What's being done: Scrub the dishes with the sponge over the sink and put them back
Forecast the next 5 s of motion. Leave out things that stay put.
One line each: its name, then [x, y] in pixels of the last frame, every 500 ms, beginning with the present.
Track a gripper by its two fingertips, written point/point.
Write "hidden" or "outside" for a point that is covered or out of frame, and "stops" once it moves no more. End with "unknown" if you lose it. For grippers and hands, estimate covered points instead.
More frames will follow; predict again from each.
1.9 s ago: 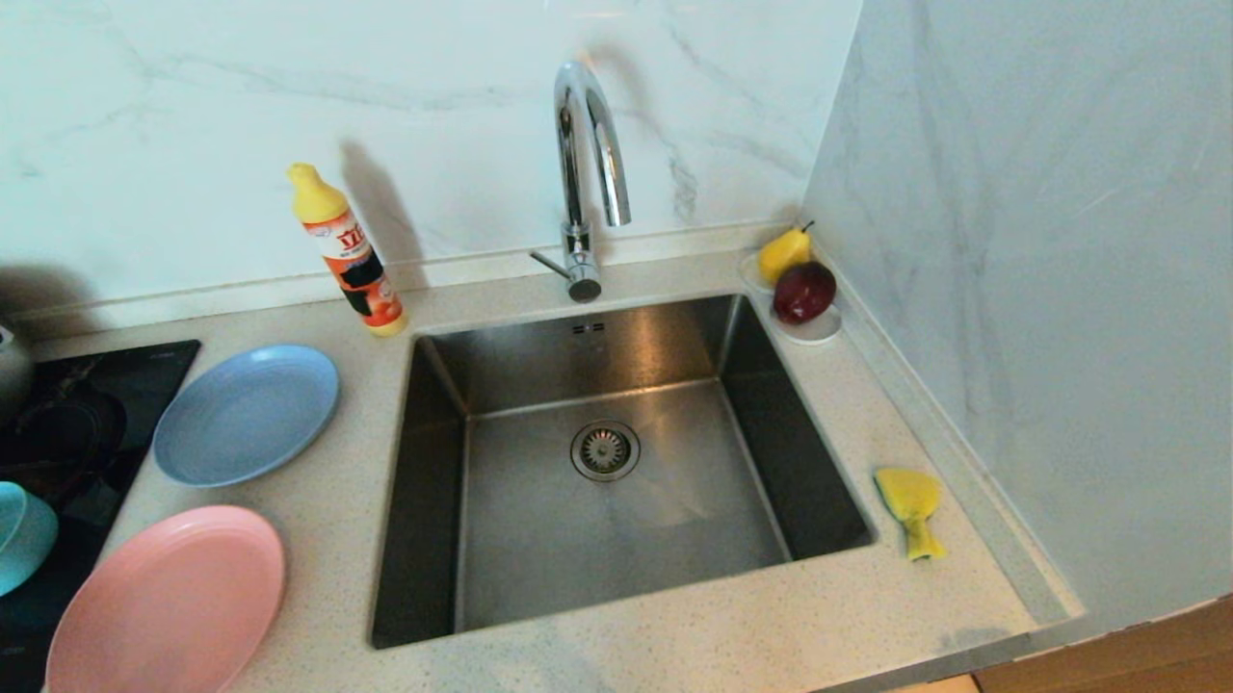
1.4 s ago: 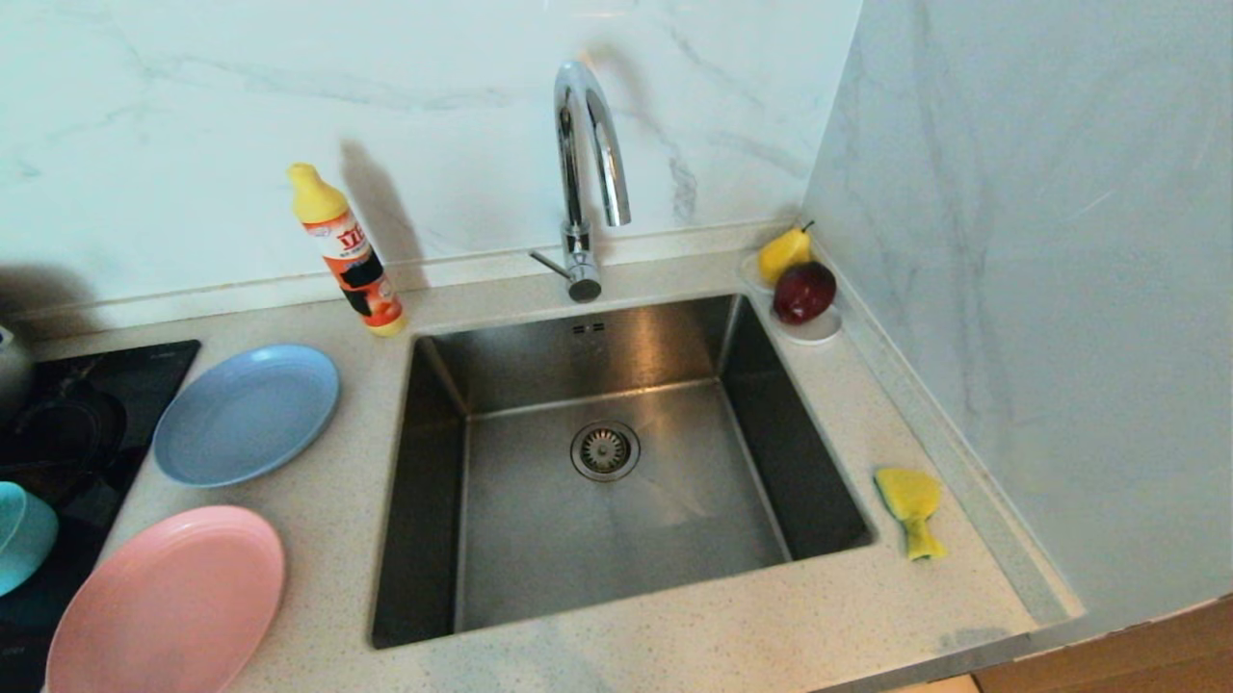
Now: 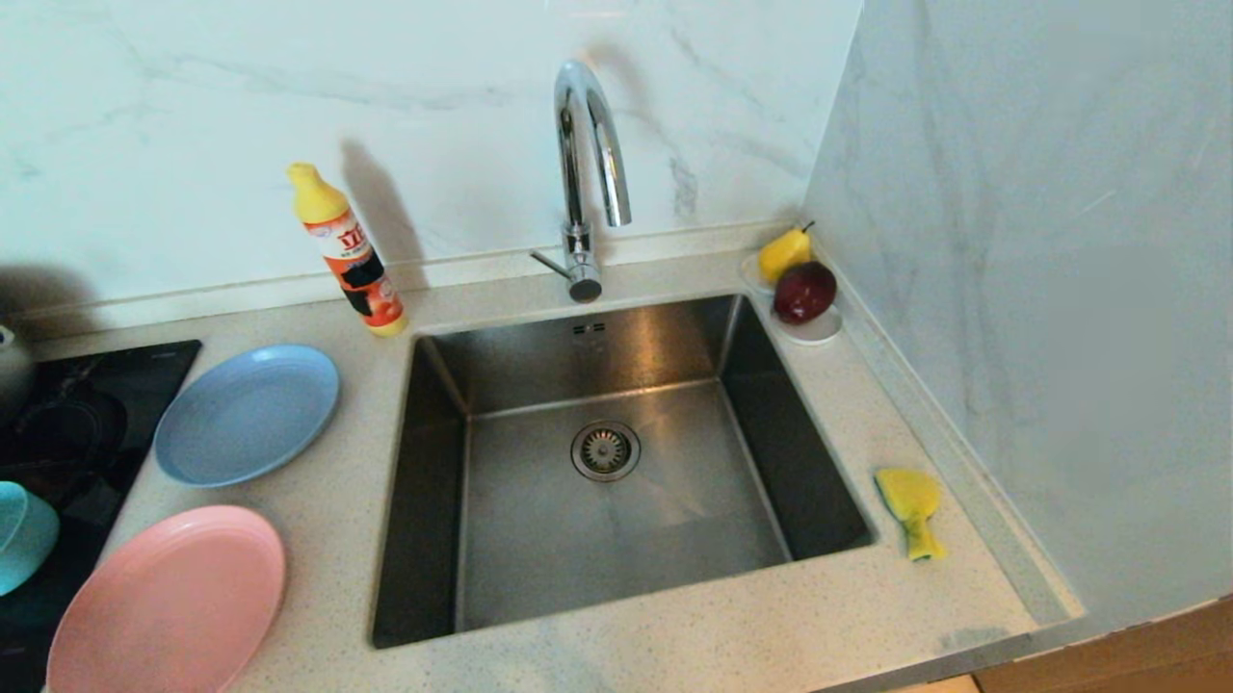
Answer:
robot's left gripper: outside outside [164, 372]/[166, 372] [269, 346]/[282, 345] [267, 354]/[334, 349] [274, 358]/[357, 349] [284, 346]/[370, 334] [297, 331]/[381, 318] [305, 315]/[386, 302] [312, 301]/[391, 288] [318, 297]/[395, 284]

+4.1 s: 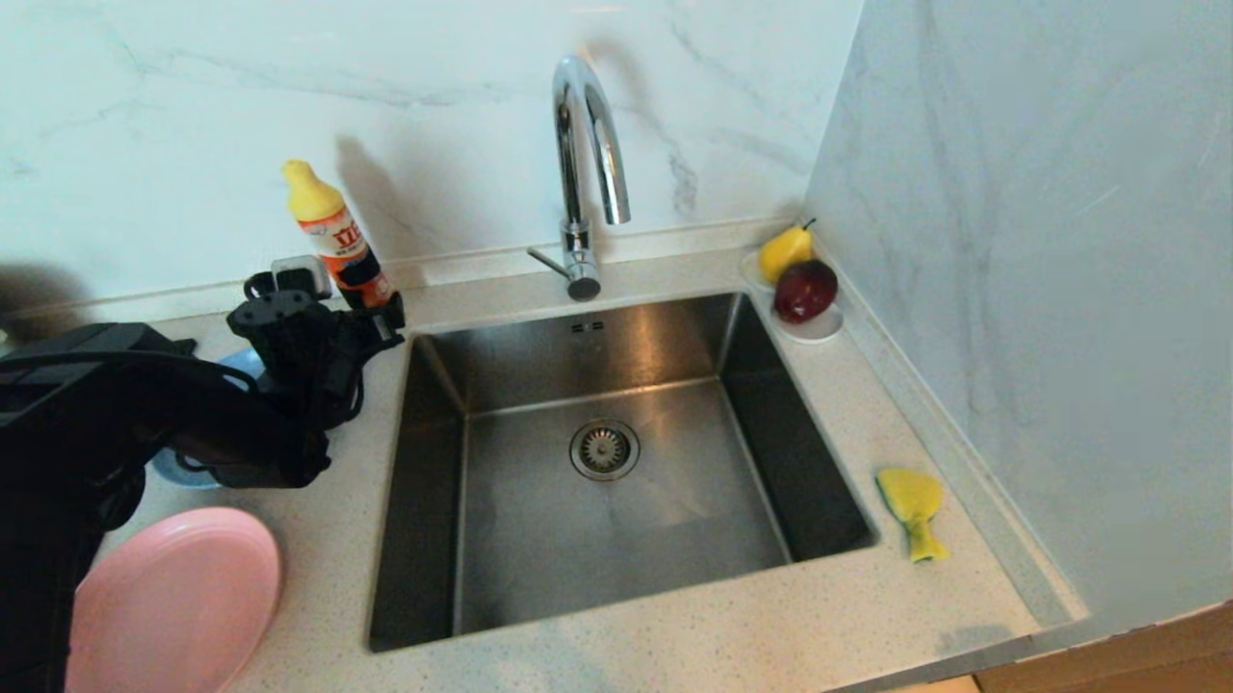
yellow and orange dish soap bottle: [349, 254] [349, 254] [349, 254] [349, 253] [351, 250] [352, 247] [323, 224] [271, 187] [175, 124] [87, 65] [78, 37]
robot's left gripper: [307, 309]/[388, 296] [313, 299]/[392, 286] [318, 294]/[395, 281] [322, 290]/[398, 276] [343, 281]/[386, 274] [348, 272]/[384, 265] [330, 262]/[368, 254] [282, 235]/[327, 225] [201, 192]/[261, 184] [119, 101]/[203, 103] [130, 81]/[213, 104]

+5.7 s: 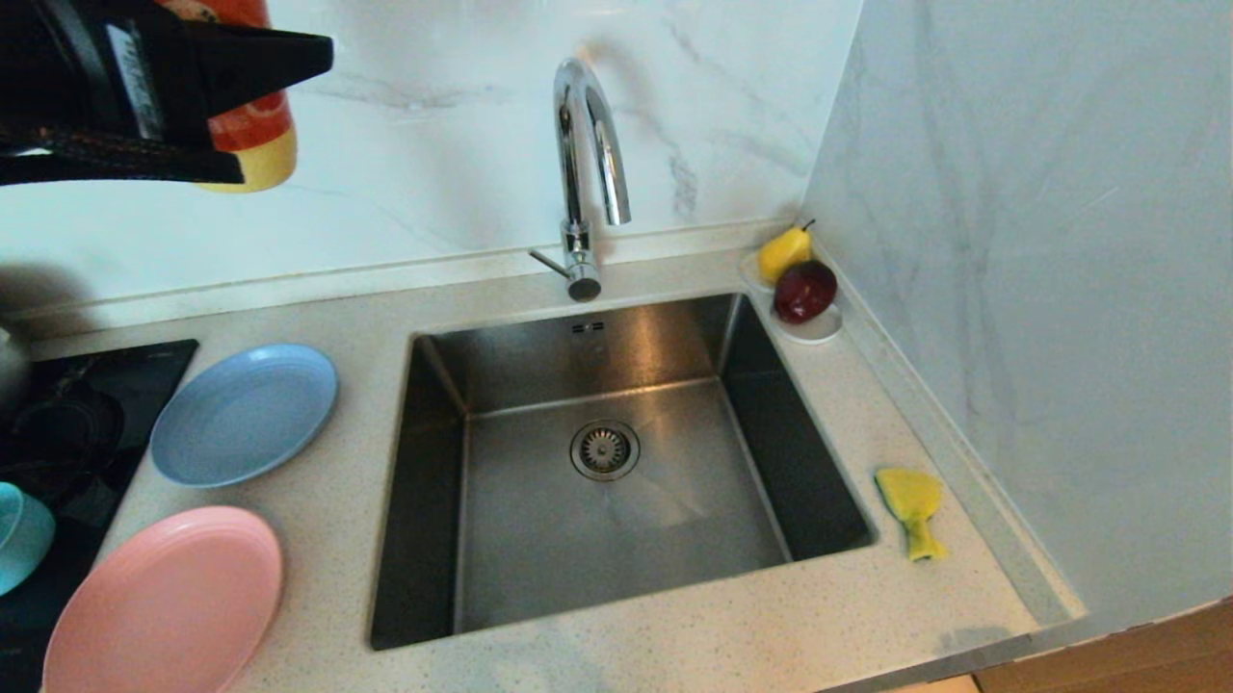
yellow and orange dish soap bottle: [189, 0] [374, 1] [550, 14] [698, 67] [763, 148] [829, 229] [874, 307] [866, 375] [867, 436] [850, 471] [831, 494]
robot's left gripper: outside/[321, 43] [398, 12]/[474, 64] outside/[615, 43] [658, 63]/[720, 114] [728, 169]/[778, 219] [744, 250]/[787, 299] [750, 312]/[780, 363] [751, 364]/[775, 415] [767, 408]/[785, 458] [766, 435]/[778, 484] [753, 448]/[759, 495]

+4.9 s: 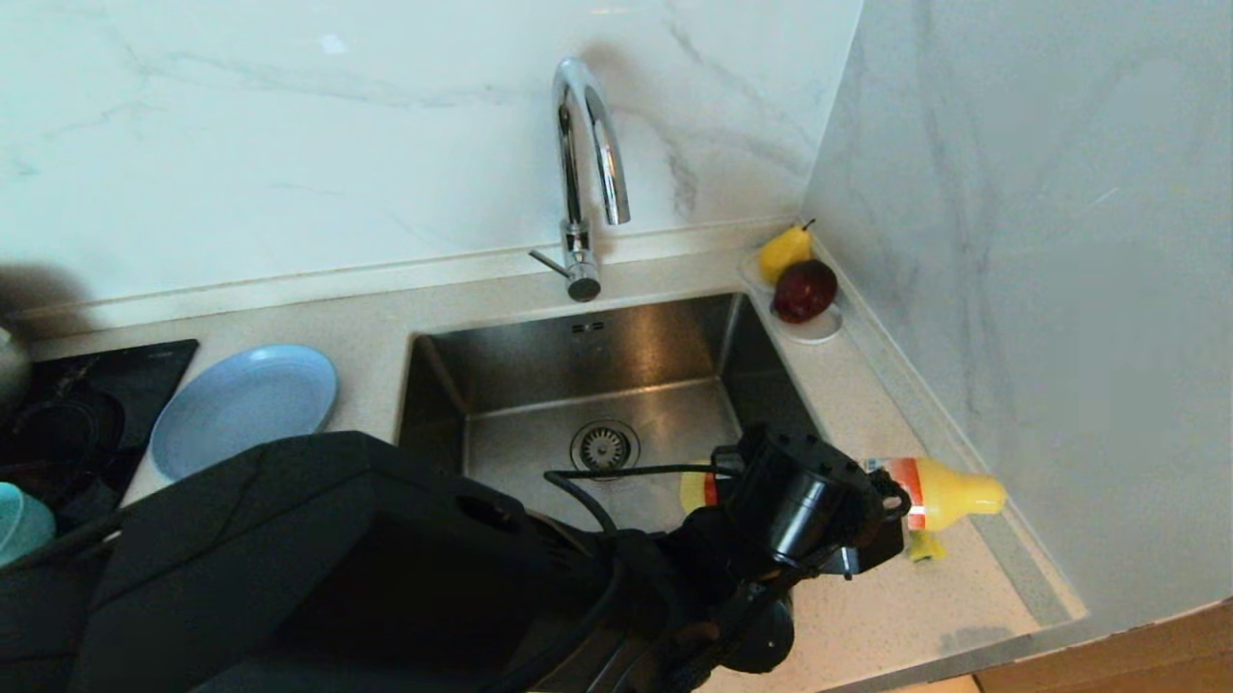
yellow and orange dish soap bottle: [836, 493] [816, 496] [811, 497] [808, 499] [813, 505] [809, 512] [806, 513] [808, 506] [811, 494] stops
robot's left gripper: [755, 446]/[762, 494] [742, 448]/[745, 494] [737, 449]/[738, 493] [734, 451]/[734, 494] [740, 457]/[739, 499] [738, 464]/[735, 505] [736, 465]/[733, 506] [743, 454]/[741, 494] [741, 450]/[738, 489] [737, 454]/[733, 493] [739, 442]/[738, 481]

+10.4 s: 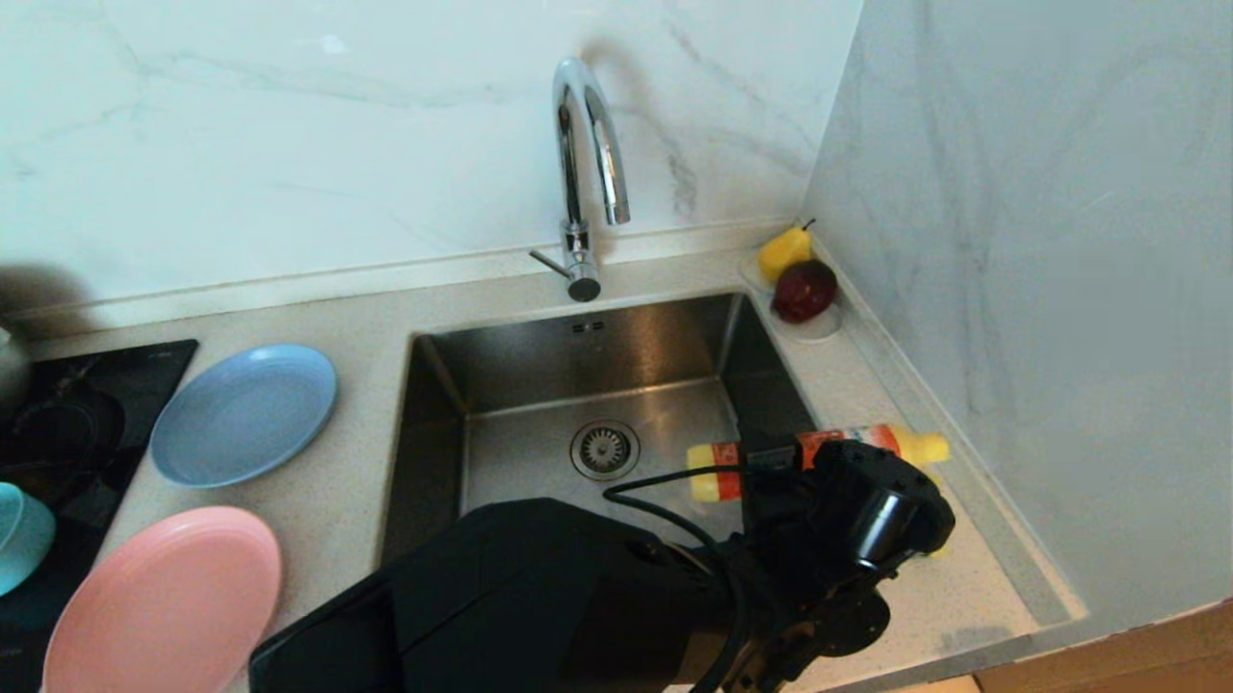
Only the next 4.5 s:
yellow and orange dish soap bottle: [815, 460] [820, 429] [816, 478] [808, 516] [800, 527] [798, 526] [812, 486] [840, 401] [890, 250] hidden
robot's left gripper: [741, 422]/[744, 462] [736, 407]/[753, 444] [733, 449]/[747, 486] [734, 483]/[739, 522] [731, 484]/[733, 524] [725, 486]/[725, 526] [741, 454]/[749, 492] [747, 403]/[769, 443] [779, 262]/[831, 295] [758, 65]/[838, 86]

